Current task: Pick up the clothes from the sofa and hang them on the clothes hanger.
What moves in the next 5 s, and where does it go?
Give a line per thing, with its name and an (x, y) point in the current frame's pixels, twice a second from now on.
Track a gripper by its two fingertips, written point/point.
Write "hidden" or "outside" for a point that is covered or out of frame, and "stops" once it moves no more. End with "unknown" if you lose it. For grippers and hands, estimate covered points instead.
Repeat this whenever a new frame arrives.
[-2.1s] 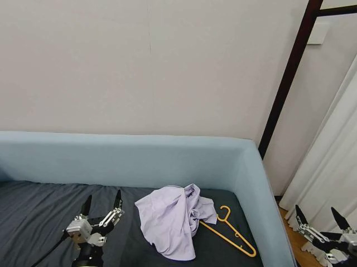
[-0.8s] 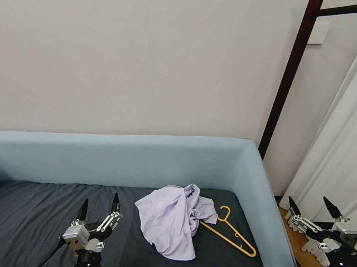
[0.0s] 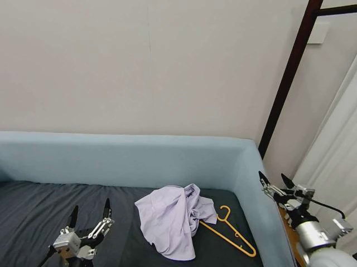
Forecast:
lavender shirt: (173, 220) (173, 220) (173, 220) (173, 220) (173, 220) (173, 219) (173, 218) (176, 203) (178, 183) (178, 203) (178, 222)
robot's left gripper: (78, 208)/(106, 201) (63, 211)/(93, 202) (58, 215)/(89, 205) (54, 219)/(86, 208) (46, 220)/(80, 209) (49, 221)/(82, 210) (50, 221)/(82, 210) (49, 221)/(81, 210) (47, 220)/(79, 208) (49, 221)/(80, 209) (51, 220)/(82, 209)
robot's right gripper: (280, 175)/(261, 172) (230, 178)/(215, 171) (209, 186)/(193, 183) (209, 192)/(194, 189) (203, 195)/(189, 193) (199, 195)/(193, 195) (195, 192)/(195, 192) (193, 164)/(193, 164) (187, 112)/(187, 112) (164, 209)/(164, 209) (170, 229)/(165, 233)

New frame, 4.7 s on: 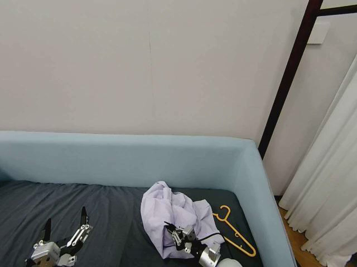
lavender shirt: (178, 221) (178, 222) (177, 223) (177, 224) (177, 224) (177, 224) (177, 222) (177, 189) (171, 164) (170, 184) (179, 221)
robot's left gripper: (50, 221)/(82, 209) (51, 220)/(83, 208) (51, 221)/(83, 210) (41, 223)/(74, 212) (40, 224)/(74, 211) (41, 223)/(74, 211) (41, 223)/(74, 210) (41, 219)/(73, 206) (38, 220)/(70, 207) (41, 220)/(73, 208) (48, 220)/(79, 208)
robot's right gripper: (165, 223)/(165, 223) (167, 235)/(160, 243) (183, 201)/(169, 208) (199, 208)/(183, 208) (198, 216)/(188, 217) (192, 219)/(192, 219) (190, 204)/(189, 204) (176, 135)/(176, 135) (165, 54)/(164, 54) (167, 180)/(167, 180) (203, 236)/(203, 236)

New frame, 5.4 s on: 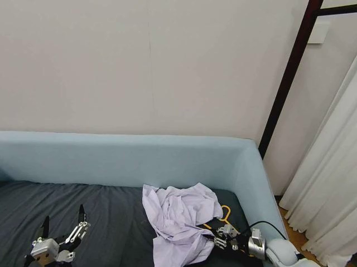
lavender shirt: (180, 223) (180, 224) (181, 224) (181, 224) (181, 224) (180, 224) (181, 216) (180, 179) (170, 133) (134, 150) (132, 207)
robot's left gripper: (49, 218)/(79, 207) (49, 219)/(79, 207) (44, 219)/(75, 207) (42, 221)/(74, 209) (43, 221)/(75, 209) (45, 221)/(76, 208) (44, 220)/(75, 208) (42, 219)/(73, 206) (38, 218)/(70, 205) (30, 221)/(62, 206) (39, 220)/(70, 206)
robot's right gripper: (206, 230)/(205, 235) (208, 218)/(203, 233) (203, 203)/(186, 206) (199, 219)/(182, 223) (197, 230)/(186, 234) (197, 236)/(195, 237) (189, 198)/(189, 198) (176, 122)/(176, 122) (160, 43)/(160, 43) (98, 28)/(98, 28) (164, 149)/(164, 149)

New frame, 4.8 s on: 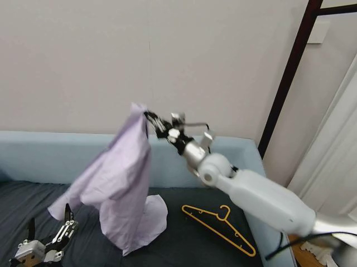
lavender shirt: (122, 192) (147, 230) (151, 234) (152, 235) (153, 236) (153, 236) (153, 236) (153, 236) (153, 236) (153, 236) (155, 232)
robot's left gripper: (33, 220)/(65, 206) (41, 219)/(71, 206) (42, 218)/(72, 205) (42, 218)/(73, 205) (44, 215)/(74, 203) (44, 216)/(74, 204) (45, 215)/(74, 203) (45, 216)/(74, 204) (43, 217)/(72, 204) stops
robot's right gripper: (144, 108)/(144, 108) (179, 202)/(179, 202) (197, 241)/(197, 241) (206, 244)/(204, 255) (210, 226)/(198, 242) (222, 235)/(201, 240) (231, 254)/(208, 248) (232, 266)/(208, 259) (224, 266)/(208, 262) outside (218, 262)/(218, 262)

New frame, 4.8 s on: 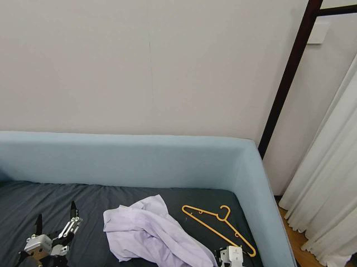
lavender shirt: (153, 236) (158, 227) (186, 173) (173, 156) (162, 173) (158, 177) (156, 176) (156, 177) (155, 177) (155, 178) (152, 176)
robot's left gripper: (41, 216)/(71, 203) (43, 214)/(72, 202) (55, 195)/(80, 184) (68, 170)/(89, 164) (104, 179)/(125, 184) (115, 182)/(134, 189) (118, 185)/(137, 193) (111, 180)/(131, 189) (114, 184)/(133, 191) (123, 186)/(134, 190) (127, 189)/(127, 189)
robot's right gripper: outside (220, 211)/(220, 211) (209, 107)/(209, 108) (169, 74)/(169, 74) (163, 96)/(163, 96) (151, 96)/(151, 96) (147, 97)/(147, 97) (149, 99)/(149, 99) (144, 99)/(144, 99) (142, 100)/(142, 100) (146, 100)/(146, 100)

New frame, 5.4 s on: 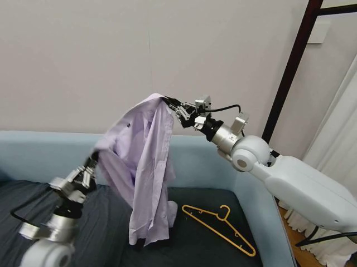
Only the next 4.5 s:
lavender shirt: (143, 166) (107, 140) (113, 123) (132, 142) (142, 179) (152, 216) (156, 232) stops
robot's left gripper: (100, 159)/(100, 159) (37, 75)/(37, 75) outside (67, 75)/(67, 75) (105, 160)/(105, 160) (114, 193)/(114, 193) (117, 198)/(117, 198) (118, 196)/(118, 196) (114, 193)/(114, 193) (113, 193)/(113, 193)
robot's right gripper: (163, 99)/(163, 99) (177, 69)/(177, 69) (209, 26)/(209, 26) (197, 94)/(197, 94) (174, 155)/(174, 155) (175, 180)/(175, 181) (175, 188)/(174, 189) (215, 183)/(205, 186) (231, 202)/(217, 212) (237, 212)/(223, 221)

